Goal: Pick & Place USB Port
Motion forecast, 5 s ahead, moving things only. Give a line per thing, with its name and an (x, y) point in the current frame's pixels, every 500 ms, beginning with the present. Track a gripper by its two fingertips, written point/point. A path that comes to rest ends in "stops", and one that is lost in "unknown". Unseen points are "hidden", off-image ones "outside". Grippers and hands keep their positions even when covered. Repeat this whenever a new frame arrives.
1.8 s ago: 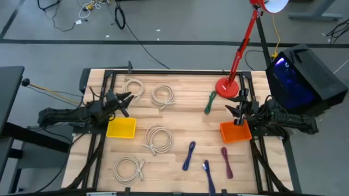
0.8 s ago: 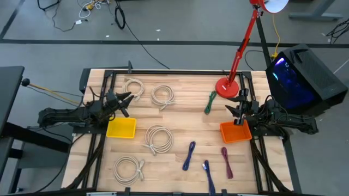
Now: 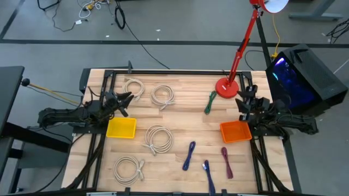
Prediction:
small coiled white cable: (134, 89) (134, 89) (134, 89) (134, 89) (134, 89) (134, 89) (134, 89) (140, 84) (147, 80) (154, 75) (162, 87)
robot's left gripper: (132, 93)/(134, 96) (127, 80)/(130, 84) (138, 78)/(140, 82) (134, 89)/(136, 92) (134, 93)/(135, 96) (133, 92)/(134, 96) (133, 96)/(134, 100) (134, 97)/(134, 98) (143, 88)/(144, 89) (156, 85)/(156, 86) (162, 104)/(162, 105)
robot's right gripper: (235, 99)/(237, 92) (238, 96)/(239, 89) (228, 105)/(228, 98) (228, 105)/(228, 97) (228, 104)/(228, 97) (228, 104)/(228, 97) (228, 104)/(228, 97) (226, 102)/(226, 95) (223, 91)/(224, 89) (214, 83)/(215, 80) (189, 89)/(189, 83)

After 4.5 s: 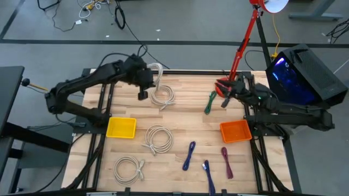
small coiled white cable: (154, 75) (162, 87) (171, 99) (176, 104) (176, 99) (181, 93) (205, 94) (225, 102) (231, 111) (231, 116) (231, 121)
robot's left gripper: (156, 85)/(156, 86) (162, 104)/(162, 105) (170, 114)/(169, 116) (174, 115)/(174, 116) (176, 109)/(176, 112) (167, 94)/(167, 100) (155, 88)/(156, 94) stops
robot's right gripper: (214, 83)/(215, 80) (189, 89)/(189, 83) (179, 93)/(178, 85) (179, 94)/(178, 85) (178, 89)/(178, 88) (183, 82)/(183, 81) (216, 86)/(217, 85) (236, 97)/(236, 96) (242, 106)/(243, 105) (239, 109)/(240, 108) (239, 115)/(239, 114)

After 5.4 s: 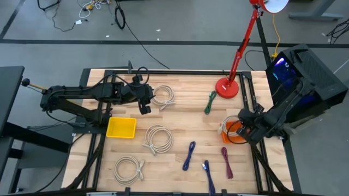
robot's left gripper: (154, 90)/(155, 95) (154, 91)/(156, 96) (155, 91)/(156, 96) (154, 91)/(156, 97) (154, 91)/(156, 97) (155, 91)/(156, 96) (155, 91)/(157, 96) (159, 94)/(159, 99) (158, 97)/(158, 101) (164, 96)/(163, 100) (159, 102)/(158, 106)
robot's right gripper: (241, 118)/(241, 117) (241, 122)/(242, 121) (239, 124)/(241, 122) (239, 123)/(241, 121) (237, 122)/(240, 119) (232, 110)/(236, 106) (200, 97)/(203, 90) (193, 96)/(195, 89) (192, 100)/(194, 93) stops

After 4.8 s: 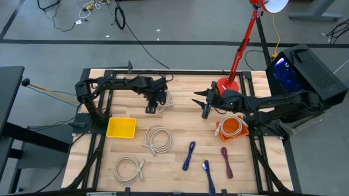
coiled white cable: (161, 98) (161, 99) (160, 95) (171, 88) (177, 89) (180, 94) (183, 97) (185, 100) (187, 102) stops
robot's left gripper: (158, 102)/(157, 106) (158, 103)/(157, 107) (159, 103)/(158, 104) (167, 91)/(167, 92) (174, 100)/(174, 101) (175, 103)/(175, 104) (180, 110)/(180, 110) (181, 112)/(180, 112) (181, 115)/(181, 116) (181, 115)/(181, 115) (184, 108)/(182, 113)
robot's right gripper: (192, 99)/(194, 93) (191, 100)/(193, 94) (192, 100)/(193, 94) (192, 97)/(195, 91) (191, 96)/(193, 90) (191, 94)/(193, 88) (191, 92)/(194, 85) (192, 90)/(194, 84) (191, 93)/(193, 86) (191, 94)/(191, 93) (192, 91)/(192, 91)

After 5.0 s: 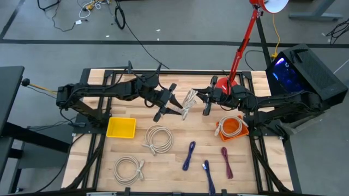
coiled white cable: (189, 103) (203, 100) (217, 97) (227, 99) (231, 109) (230, 118) (230, 122) (232, 123) (234, 124) stops
robot's left gripper: (184, 108)/(182, 113) (173, 86)/(173, 94) (165, 83)/(166, 90) stops
robot's right gripper: (192, 91)/(192, 91) (203, 83)/(203, 83) (227, 94)/(227, 94) (235, 98)/(236, 97) (243, 103)/(243, 103) (240, 110)/(240, 110) (241, 111)/(241, 111) (243, 114)/(244, 112) (242, 114)/(245, 110) (240, 107)/(243, 103) (216, 97)/(219, 93)

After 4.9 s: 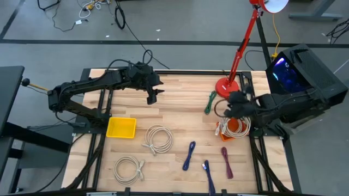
large coiled white cable: (159, 139) (159, 139) (159, 139) (159, 139) (159, 139) (158, 139) (160, 135) (163, 128) (163, 112) (166, 94) (175, 87)
robot's left gripper: (164, 84)/(165, 91) (162, 100)/(162, 107) (155, 129)/(155, 135) (157, 140)/(157, 146) (160, 145)/(159, 151) (157, 145)/(157, 151) (157, 145)/(157, 150) (162, 142)/(162, 143) (164, 123)/(164, 124) (169, 102)/(169, 103) (178, 97)/(179, 98)
robot's right gripper: (224, 97)/(228, 93) (203, 94)/(205, 88) (197, 95)/(198, 89) (196, 96)/(197, 91) (197, 98)/(198, 92) (197, 99)/(198, 94) (197, 100)/(198, 94) (197, 100)/(198, 94) (199, 98)/(201, 92) (193, 101)/(193, 95) (190, 101)/(190, 95)

